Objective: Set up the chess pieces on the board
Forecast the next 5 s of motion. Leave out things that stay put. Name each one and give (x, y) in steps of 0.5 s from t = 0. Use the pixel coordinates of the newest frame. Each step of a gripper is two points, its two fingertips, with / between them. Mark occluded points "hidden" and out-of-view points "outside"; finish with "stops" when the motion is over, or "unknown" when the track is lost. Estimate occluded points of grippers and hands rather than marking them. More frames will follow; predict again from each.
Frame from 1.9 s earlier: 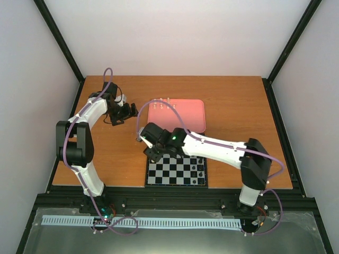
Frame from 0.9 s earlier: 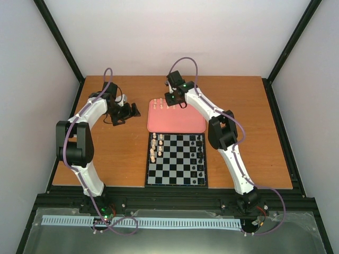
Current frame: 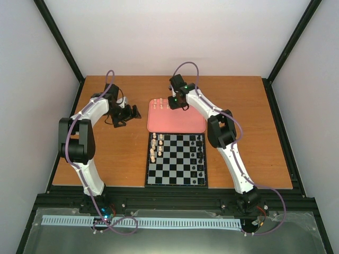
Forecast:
robot's right gripper: (172, 107)/(176, 105) (174, 108)/(175, 108) (174, 109)/(176, 108) (164, 152)/(166, 151) (161, 159)/(162, 158) (159, 161)/(161, 160) (159, 162)/(160, 161) (159, 163)/(164, 159) (159, 126)/(170, 120) (166, 102)/(175, 100) (163, 105)/(170, 104)

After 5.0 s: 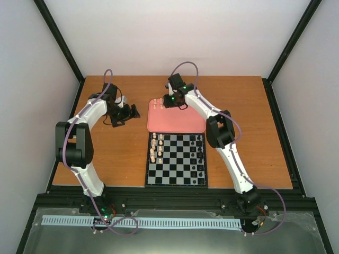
robot's right gripper: (164, 105)/(170, 105) (165, 107)/(170, 106) (168, 107)/(169, 107) (161, 132)/(162, 131) (164, 166)/(165, 164) (160, 167)/(161, 166) (158, 166)/(159, 165) (158, 168)/(160, 165) (159, 167)/(164, 160) (164, 108)/(173, 104) (166, 98)/(174, 96)

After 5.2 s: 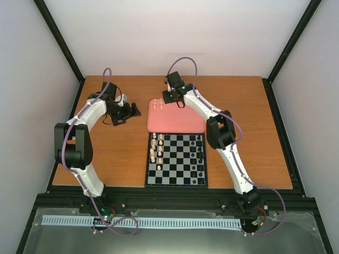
robot's right gripper: (164, 99)/(172, 97) (164, 99)/(170, 98) (167, 98)/(170, 98) (168, 100)/(170, 99) (155, 119)/(156, 118) (148, 156)/(150, 154) (147, 161)/(148, 159) (145, 164)/(147, 162) (148, 167)/(149, 165) stops

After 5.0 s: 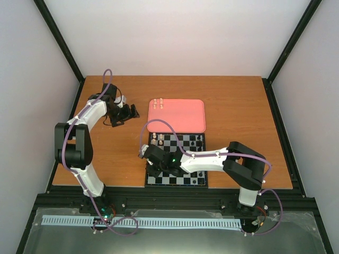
robot's right gripper: (148, 165)/(150, 163) (149, 167)/(152, 162) (145, 152)/(153, 143) (160, 98)/(170, 95) (158, 97)/(165, 96) (158, 103)/(164, 102) (159, 109)/(165, 107) (159, 107)/(163, 106) (160, 106)/(162, 106) (166, 110)/(168, 109) (165, 159)/(166, 158)

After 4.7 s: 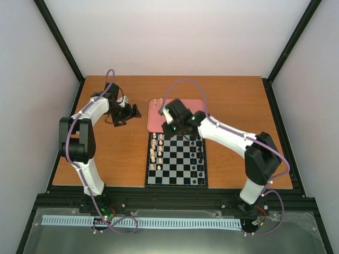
robot's right gripper: (164, 129)/(165, 128) (165, 169)/(166, 167) (160, 171)/(161, 170) (158, 172)/(159, 171) (157, 171)/(158, 170) (157, 170)/(158, 169) (157, 170)/(158, 169) (156, 172)/(157, 170) (157, 172)/(159, 171) (157, 174)/(161, 170) (159, 175)/(164, 168)

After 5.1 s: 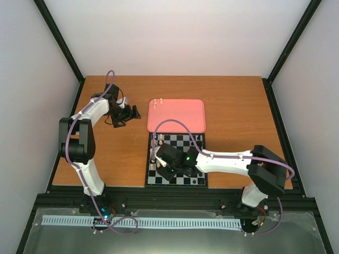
robot's right gripper: (159, 173)/(165, 165) (165, 167)/(165, 167) (166, 171)/(166, 171) (164, 172)/(164, 172) (163, 173)/(163, 173) (166, 164)/(169, 162) (164, 110)/(174, 107) (160, 97)/(169, 95) (158, 102)/(166, 100) (159, 100)/(163, 99) (161, 102)/(163, 101)

